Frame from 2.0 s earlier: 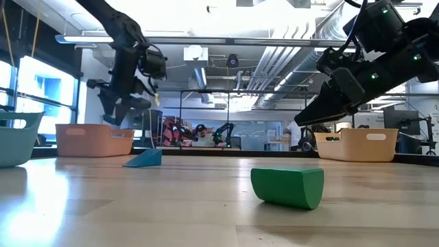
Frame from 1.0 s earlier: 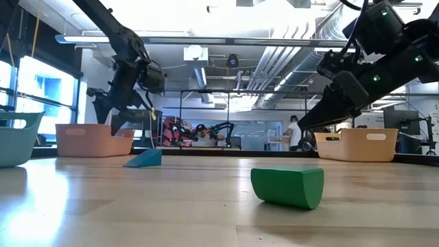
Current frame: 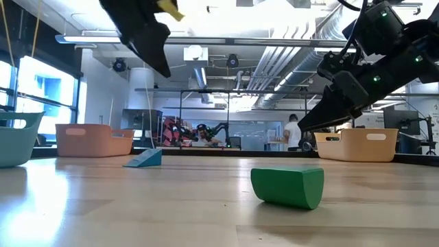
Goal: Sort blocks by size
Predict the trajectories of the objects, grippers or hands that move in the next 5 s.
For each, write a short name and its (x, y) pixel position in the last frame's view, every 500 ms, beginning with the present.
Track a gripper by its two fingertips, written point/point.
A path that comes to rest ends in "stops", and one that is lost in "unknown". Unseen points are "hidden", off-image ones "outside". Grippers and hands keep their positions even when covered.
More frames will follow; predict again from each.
blue triangular block: (146, 158) (146, 158) (146, 159) (171, 129) (231, 53) (234, 39) (235, 46) (290, 84) (334, 124) hidden hidden
robot's left gripper: (163, 71)/(169, 76) (118, 129)/(131, 129) (138, 159)/(154, 159) (149, 169)/(155, 170) (240, 59)/(240, 49) (248, 37)/(246, 24) (247, 49)/(246, 34) (233, 100)/(239, 87) (234, 95)/(240, 84) stops
robot's right gripper: (298, 127)/(300, 130) (297, 126)/(299, 128) (294, 123)/(297, 126) (293, 121)/(295, 123) (294, 44)/(275, 43) (261, 30)/(239, 21) (245, 39)/(234, 34) (293, 84)/(287, 81) (343, 120)/(346, 117) (342, 138)/(347, 135) (335, 136)/(341, 131)

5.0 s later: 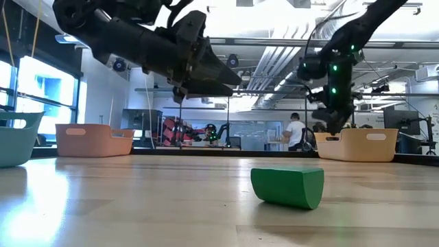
green half-cylinder block: (287, 187) (287, 187) (287, 187) (287, 187) (289, 186) (293, 185) (296, 185) (296, 180) stops
robot's left gripper: (233, 92)/(240, 82) (236, 77)/(240, 70) (217, 70)/(210, 54) (234, 121)/(214, 118) (292, 169)/(261, 187) (308, 167)/(275, 177) (316, 172)/(279, 176) (307, 177)/(272, 182) (305, 158)/(273, 147) (311, 168)/(312, 190) (305, 169)/(319, 177)
robot's right gripper: (335, 136)/(341, 131) (287, 88)/(289, 89) (313, 77)/(298, 85) (293, 108)/(281, 116) (286, 112)/(274, 119) (293, 132)/(282, 138) (296, 141)/(286, 145) (298, 145)/(288, 149) (298, 144)/(289, 149) (324, 144)/(311, 150) (393, 142)/(363, 149)

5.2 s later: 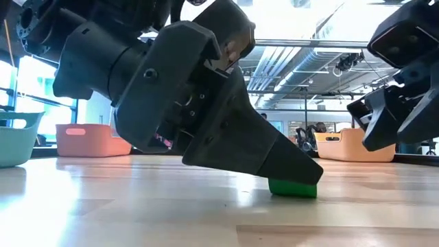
green half-cylinder block: (293, 178) (291, 178) (291, 178) (294, 178) (246, 64) (134, 75) (110, 117) hidden hidden hidden hidden
robot's left gripper: (302, 168)/(318, 174) (301, 174)/(317, 182) (304, 172)/(323, 181) (306, 171)/(318, 176) (251, 74)/(263, 72) (132, 79)/(139, 85) (101, 119)/(107, 125) (101, 115)/(112, 123) (150, 68)/(158, 61) (151, 38)/(148, 23) (121, 36)/(116, 23)
robot's right gripper: (399, 141)/(367, 147) (386, 140)/(358, 144) (382, 141)/(356, 146) (382, 142)/(357, 146) (367, 147)/(348, 149) (356, 145)/(339, 147) (357, 146)/(339, 147) (360, 149)/(342, 150) (401, 148)/(383, 147) (366, 85)/(349, 95) (336, 65)/(327, 77)

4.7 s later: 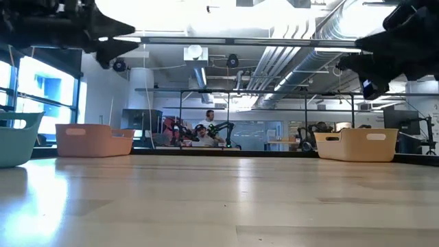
robot's left gripper: (140, 43)/(136, 30) (119, 39)/(114, 27) (117, 40)/(111, 28) (112, 30)/(102, 16) (113, 48)/(103, 37) (114, 63)/(106, 52) (114, 65)/(106, 54) (114, 65)/(106, 54) (114, 65)/(106, 54) (115, 65)/(109, 55) (110, 58)/(103, 51)
robot's right gripper: (355, 47)/(341, 61) (319, 50)/(310, 62) (338, 40)/(331, 50) (357, 37)/(348, 48) (365, 42)/(354, 54) outside/(373, 4) outside/(361, 8) (360, 54)/(351, 61) (357, 59)/(357, 60) stops

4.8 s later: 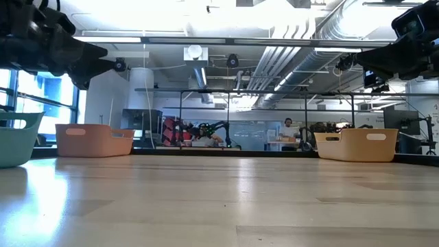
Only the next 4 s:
robot's left gripper: (115, 64)/(108, 54) (102, 51)/(101, 50) stops

